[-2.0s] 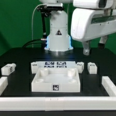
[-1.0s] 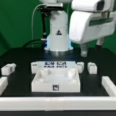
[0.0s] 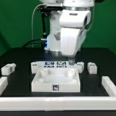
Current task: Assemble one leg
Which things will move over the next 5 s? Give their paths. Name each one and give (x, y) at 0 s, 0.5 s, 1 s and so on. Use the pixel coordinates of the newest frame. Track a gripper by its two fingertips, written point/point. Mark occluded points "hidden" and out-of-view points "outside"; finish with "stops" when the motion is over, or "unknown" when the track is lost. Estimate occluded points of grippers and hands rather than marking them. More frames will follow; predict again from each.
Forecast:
white square tabletop: (57, 79) (57, 79) (57, 79) (57, 79) (57, 79) (56, 80) (56, 82) (59, 82) (76, 85) (82, 86) (83, 87)
gripper: (72, 64)/(76, 57) (67, 69)/(68, 63) (64, 69)/(64, 63) (56, 72)/(57, 66) (55, 77)/(56, 69) (55, 76)/(56, 72) (55, 74)/(55, 73) (55, 74)/(55, 74) (72, 77)/(72, 76) (77, 78)/(76, 77) (78, 80)/(78, 79)

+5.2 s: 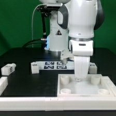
gripper: (78, 80)/(78, 79) (78, 83)/(77, 77) (78, 84)/(77, 76) (79, 75)/(78, 69) (78, 73)/(79, 67) (74, 71)/(84, 66) (80, 68)/(96, 67) (84, 67)/(99, 65) (82, 64)/(97, 63) (84, 63)/(98, 62) (86, 66)/(100, 65)

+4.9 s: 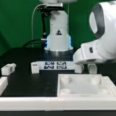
white table leg with tags: (92, 68) (92, 68) (92, 68) (91, 68) (93, 64) (94, 60) (95, 59) (98, 59) (101, 58) (104, 60) (109, 61)
gripper: (86, 64)/(100, 64) (85, 68)/(99, 67) (87, 68)/(96, 67) (89, 68)/(95, 68) (89, 63)/(95, 63) (90, 57)/(97, 57) (91, 56)/(97, 56) (94, 56)/(101, 56) (97, 58)/(104, 57) (100, 59)/(107, 58) (106, 60)/(113, 59)

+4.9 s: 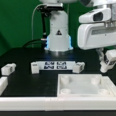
white table leg with tags: (109, 61) (107, 64) (109, 72) (108, 73) (106, 76) (106, 78) (105, 81) stops
gripper: (105, 60)/(113, 59) (103, 65)/(110, 63) (104, 72)/(112, 71) (103, 73)/(111, 72) (101, 75)/(109, 74) (102, 76)/(109, 75) (100, 80)/(108, 80) (99, 81)/(109, 80) (95, 81)/(112, 79) (97, 76)/(114, 74) (100, 78)/outside

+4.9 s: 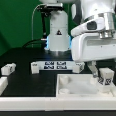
gripper: (99, 77)/outside (99, 78)/(115, 73) (102, 79)/(112, 75) (103, 78)/(111, 76) (102, 77)/(113, 78) (104, 76)/(113, 79) (98, 75)/outside (93, 78)/(115, 78) (97, 80)/(114, 76) (100, 80)/(114, 75) (103, 79)/(110, 76)

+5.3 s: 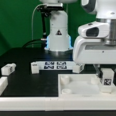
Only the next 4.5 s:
gripper: (102, 78)/(112, 78) (102, 77)/(112, 80) (103, 77)/(111, 81) (97, 78)/outside (98, 81)/outside (99, 82)/(115, 78) (104, 81)/(111, 80) (103, 80)/(113, 80) (101, 80)/(111, 82) (97, 78)/outside

